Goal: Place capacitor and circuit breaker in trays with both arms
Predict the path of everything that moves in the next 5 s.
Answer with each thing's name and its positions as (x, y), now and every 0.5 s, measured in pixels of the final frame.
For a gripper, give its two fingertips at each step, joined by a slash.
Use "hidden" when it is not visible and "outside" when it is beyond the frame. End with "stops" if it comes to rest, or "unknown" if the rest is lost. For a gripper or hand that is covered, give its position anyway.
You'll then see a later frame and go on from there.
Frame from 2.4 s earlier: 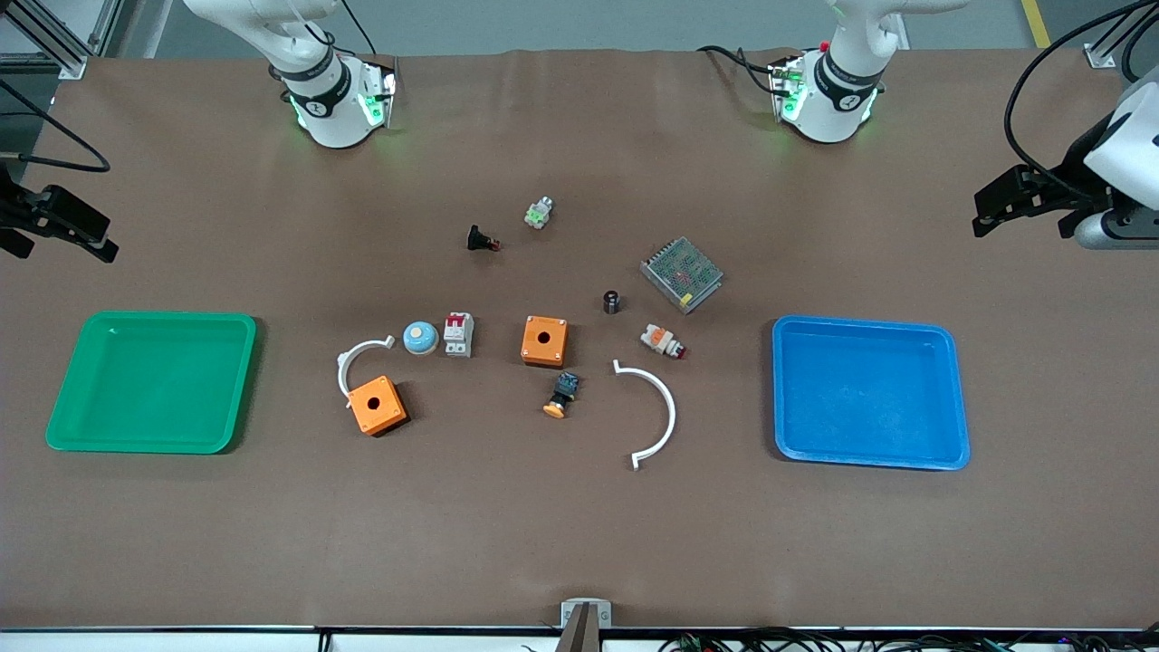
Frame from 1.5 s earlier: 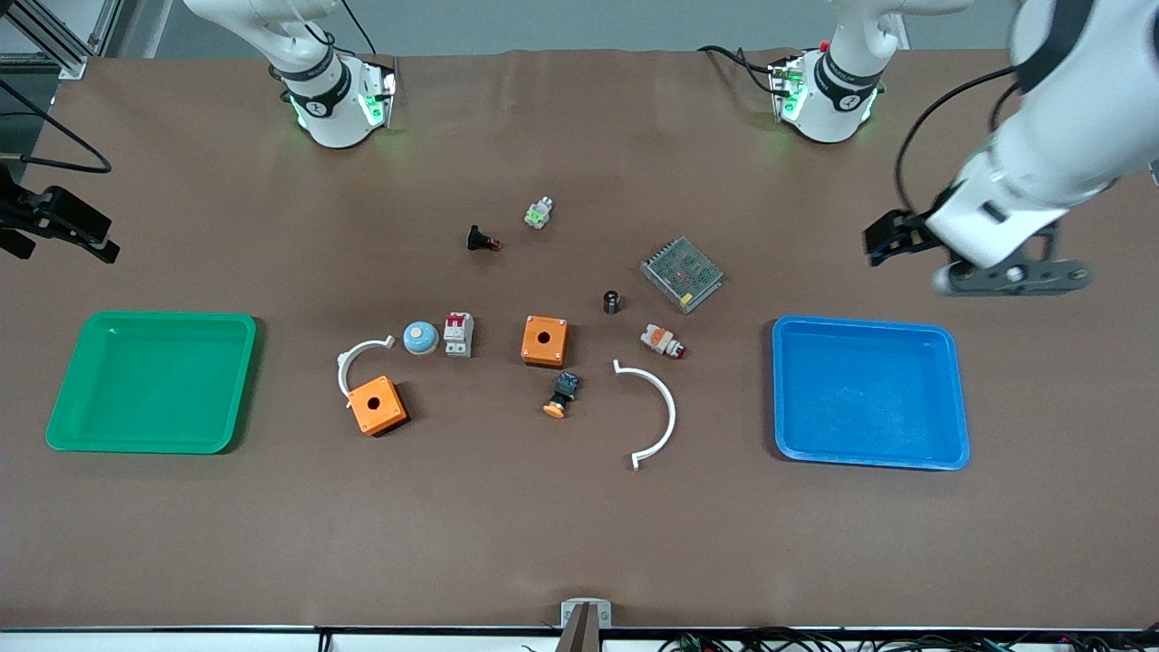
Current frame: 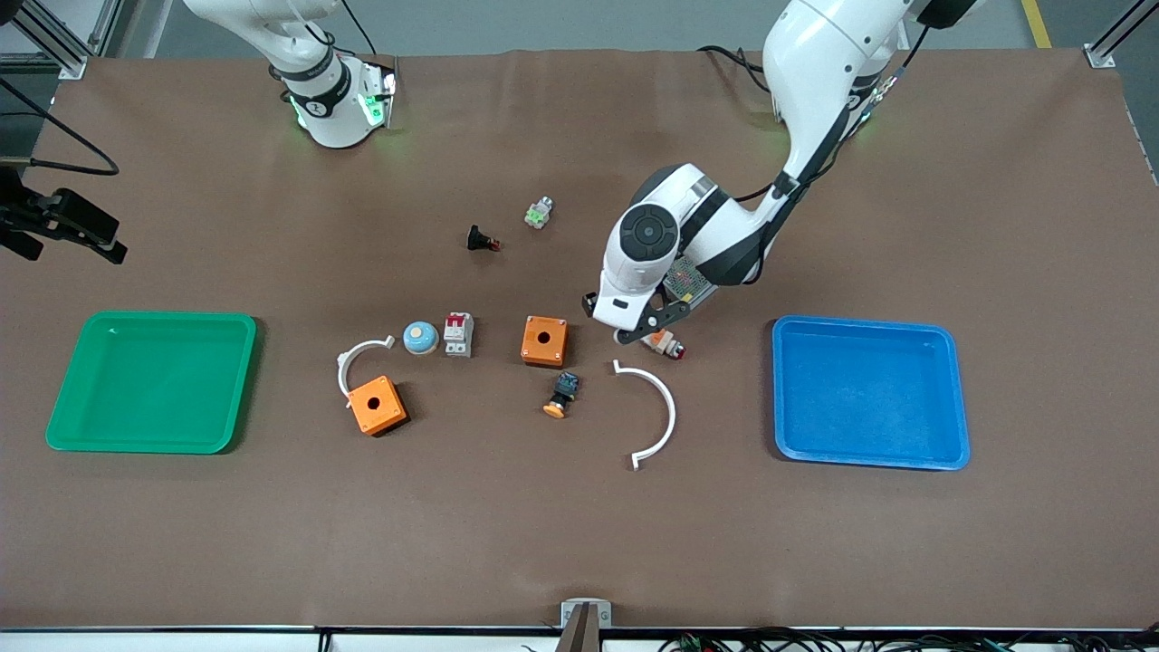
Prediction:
small black cylindrical capacitor: hidden hidden hidden hidden hidden hidden hidden (828, 386) (847, 392) (866, 397) (869, 398)
robot's left gripper: (599, 310)/(636, 292) (595, 308)/(626, 293) (595, 305)/(622, 292) (600, 305)/(619, 296) (603, 319)/(618, 311) (649, 344)/(665, 334) (771, 378)/(788, 369) (832, 391)/(849, 383) (855, 401)/(871, 393) (864, 400)/(880, 392) (864, 399)/(879, 391)
robot's right gripper: (42, 253)/(120, 257) (65, 252)/(141, 253) (108, 260)/(181, 258) (175, 275)/(243, 273) (191, 279)/(259, 277) (191, 284)/(259, 282) (291, 264)/(356, 264) (395, 284)/(451, 283) (427, 306)/(477, 305) (436, 322)/(483, 322) (428, 333)/(475, 334)

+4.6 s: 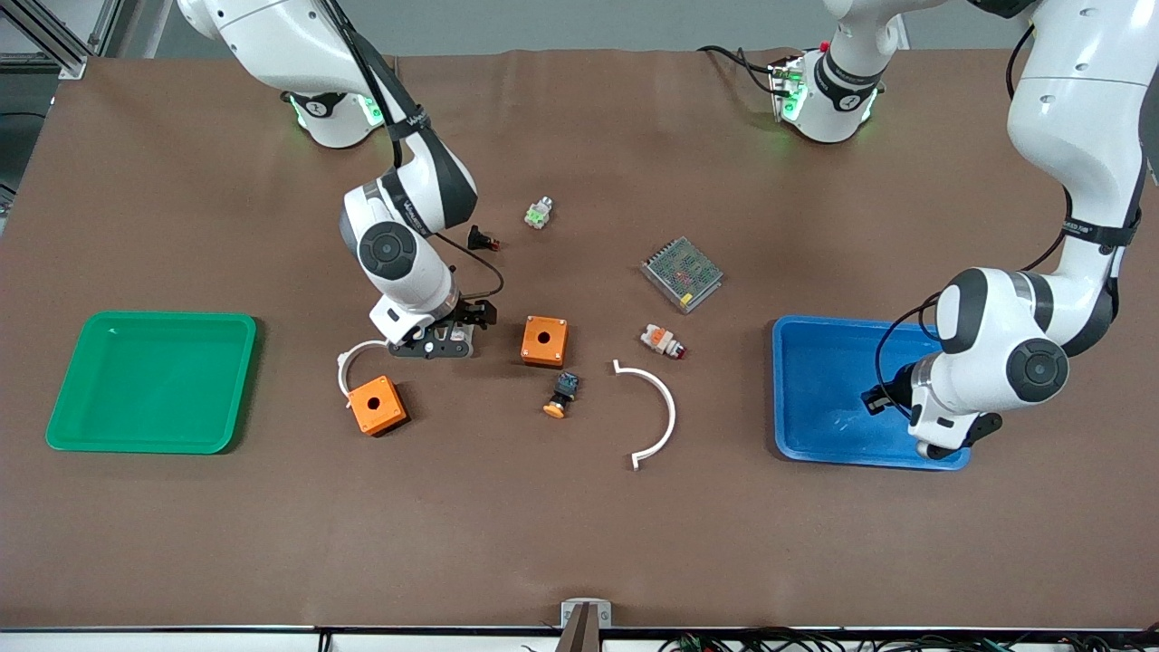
white circuit breaker with red switches: (458, 333) (458, 333) (458, 333) (443, 332) (364, 327) (226, 339) (160, 357) (156, 367) (151, 378) stops
robot's left gripper: (866, 400)/(882, 391) (864, 399)/(879, 391) (859, 402)/(882, 390) (861, 419)/(902, 397) (875, 424)/(921, 401) (894, 411)/(945, 387) (911, 414)/(963, 389) (914, 414)/(967, 391) (899, 406)/(954, 384) (933, 381)/(997, 365) (979, 313)/(1057, 304)
robot's right gripper: (434, 325)/(482, 325) (429, 334)/(473, 335) (443, 334)/(466, 335) (441, 329)/(461, 329) (348, 316)/(371, 318) (198, 337)/(222, 338) (119, 364)/(143, 363) (109, 374)/(131, 375) (130, 385)/(150, 386) (107, 388)/(149, 389) (96, 367)/(151, 367)

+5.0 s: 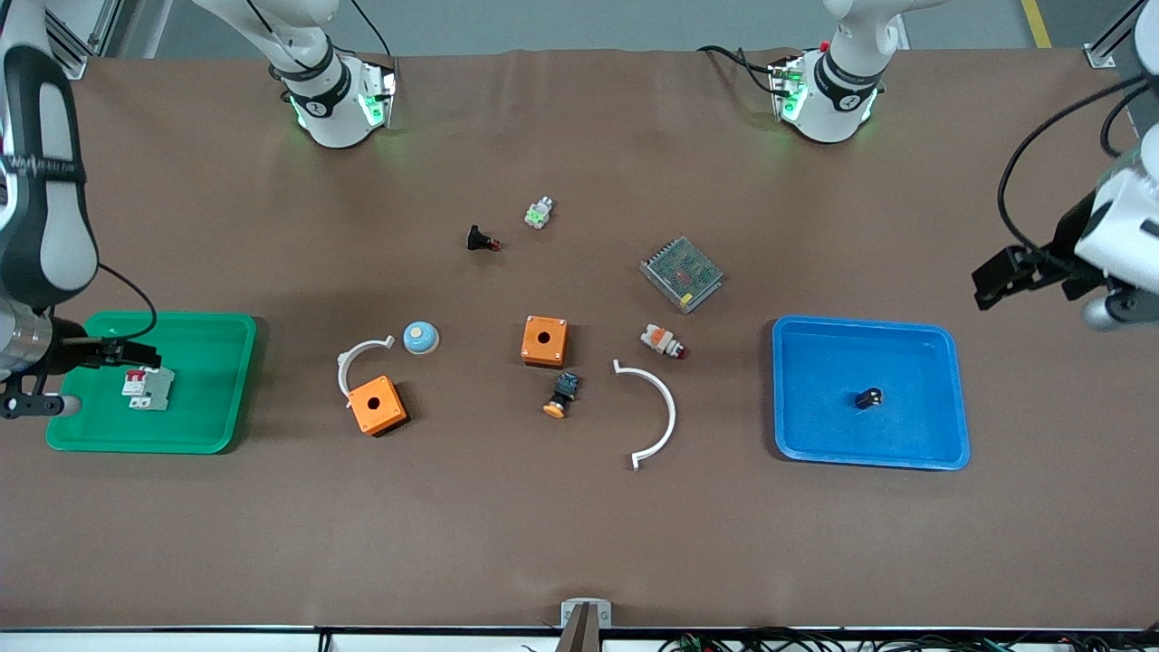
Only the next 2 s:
robot's left gripper: (981, 306)/(1061, 297) (984, 218)/(1064, 212) (972, 182)/(1051, 181) (972, 183)/(1054, 182) (976, 191)/(1059, 190)
robot's right gripper: (98, 362)/(154, 363) (106, 298)/(171, 301) (90, 258)/(162, 262) (83, 230)/(157, 233) (81, 233)/(154, 235)

